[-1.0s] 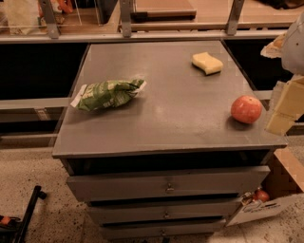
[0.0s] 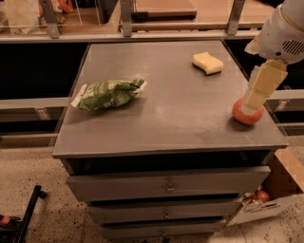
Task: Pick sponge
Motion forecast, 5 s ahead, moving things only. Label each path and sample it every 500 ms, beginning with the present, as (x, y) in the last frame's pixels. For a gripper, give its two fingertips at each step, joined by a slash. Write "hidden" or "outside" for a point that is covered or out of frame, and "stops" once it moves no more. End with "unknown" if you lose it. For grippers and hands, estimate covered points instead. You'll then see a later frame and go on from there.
yellow sponge: (208, 64) (208, 64) (208, 64) (208, 64) (208, 64) (208, 64) (208, 64) (208, 64) (208, 64) (205, 62) (208, 56)
robot gripper: (248, 112)/(247, 99) (240, 102)/(241, 90) (235, 98)/(237, 85) (225, 89)/(228, 78) (215, 81)/(219, 70) (206, 79)/(209, 68) (198, 77)/(201, 65) (195, 77)/(199, 65) (192, 77)/(198, 65) (198, 71)/(201, 64) (204, 64)/(207, 56)

